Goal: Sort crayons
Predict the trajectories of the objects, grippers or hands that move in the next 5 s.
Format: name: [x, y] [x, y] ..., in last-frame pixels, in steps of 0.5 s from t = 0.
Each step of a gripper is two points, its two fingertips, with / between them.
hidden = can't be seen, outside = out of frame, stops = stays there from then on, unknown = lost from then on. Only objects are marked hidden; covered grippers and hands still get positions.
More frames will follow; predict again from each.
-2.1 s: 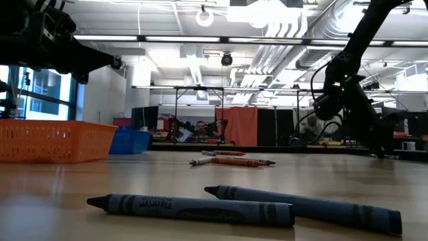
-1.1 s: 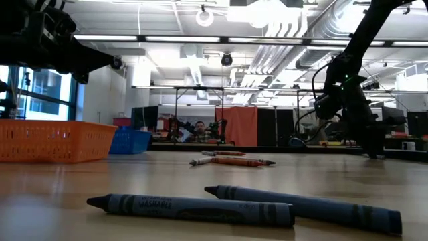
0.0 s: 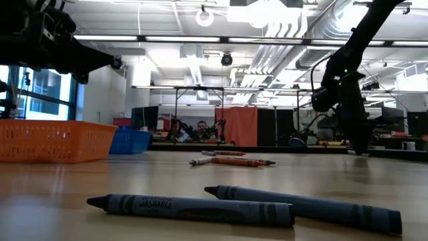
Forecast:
light gray crayon: [358, 153] [316, 118] [235, 42] [206, 20] [203, 25] hidden hidden hidden hidden hidden hidden
robot's right gripper: [364, 156]/[364, 156] [299, 119]/[299, 119] [233, 46]/[233, 46] [204, 25]/[204, 25] [200, 32]/[200, 32] outside outside outside outside outside outside

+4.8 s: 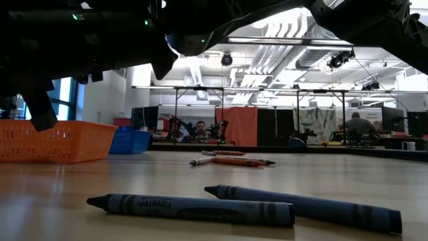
robot's left gripper: [114, 60]/[114, 60] [114, 60]/[114, 60] [114, 60]/[114, 60] [114, 60]/[114, 60] [114, 60]/[114, 60] [114, 60]/[114, 60] [114, 57]/[114, 57] [117, 54]/[117, 54] [117, 52]/[117, 52] [114, 34]/[114, 34] [149, 49]/[149, 49]
robot's right gripper: outside outside [57, 37]/[66, 47] [119, 106]/[126, 109] [134, 82]/[140, 90] [241, 68]/[246, 73] [254, 62]/[258, 68] [255, 64]/[259, 69] [256, 66]/[260, 71] [258, 69]/[262, 73] [265, 81]/[269, 85]

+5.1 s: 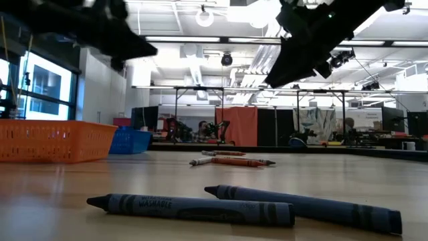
robot's left gripper: [159, 54]/[159, 54] [184, 89]/[184, 89] [199, 121]/[199, 121] [195, 138]/[195, 138] [206, 133]/[203, 137] [206, 133]/[200, 139] [210, 143]/[206, 149] [210, 146]/[202, 150] [212, 147]/[203, 151] [206, 146]/[196, 148] [209, 145]/[199, 147]
robot's right gripper: [266, 84]/[271, 87] [279, 96]/[283, 98] [280, 97]/[285, 99] [286, 101]/[290, 103] [290, 104]/[294, 105] stops

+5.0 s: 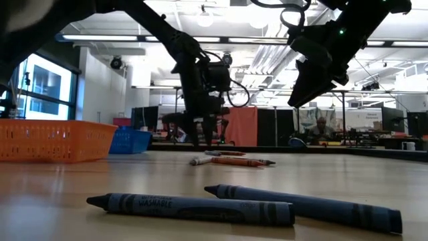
robot's left gripper: [209, 145]/[199, 147] [222, 131]/[215, 132] [214, 143]/[208, 142] [211, 138]/[206, 134] [203, 143]/[197, 142] [204, 144]/[200, 144] [208, 144]/[204, 144] [209, 144]/[205, 144] [213, 143]/[209, 143] [210, 143]/[206, 142] [202, 150]/[198, 150]

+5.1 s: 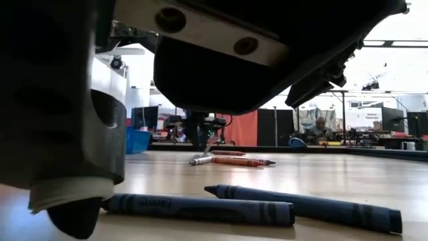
robot's left gripper: [202, 150]/[198, 150] [201, 152]/[197, 152] [202, 152]/[198, 152] [207, 147]/[203, 147] [209, 144]/[205, 144] [210, 142]/[205, 142] [205, 142]/[202, 142] [216, 138]/[214, 138] [233, 128]/[232, 127] [221, 129]/[220, 128] [198, 124]/[197, 123]
robot's right gripper: [288, 106]/[292, 108] [285, 107]/[290, 109] [285, 110]/[289, 112] [285, 110]/[289, 112] [285, 110]/[290, 112] [285, 110]/[289, 112] [285, 110]/[289, 112] [283, 111]/[288, 113] [284, 112]/[288, 114] [279, 110]/[283, 113] [249, 136]/[254, 138]

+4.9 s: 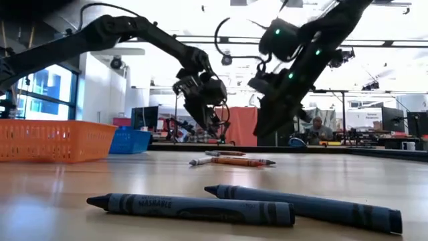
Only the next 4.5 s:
gray crayon: [213, 153] [213, 153] [213, 153] [213, 153] [213, 153] [212, 153] [211, 153] [215, 153] [229, 105] [216, 74]
robot's left gripper: [201, 127]/[200, 126] [193, 118]/[192, 116] [166, 91]/[165, 89] [158, 95]/[158, 95] [168, 88]/[167, 87] [168, 87]/[168, 86] [168, 84]/[167, 83] [166, 84]/[166, 84] [157, 96]/[158, 97] [170, 56]/[170, 55]
robot's right gripper: [256, 136]/[261, 138] [237, 137]/[242, 140] [237, 136]/[242, 139] [217, 121]/[222, 124] [210, 140]/[216, 142] [206, 145]/[212, 146] [210, 157]/[216, 157] [216, 153]/[216, 153] [233, 109]/[233, 109] [229, 75]/[229, 75]

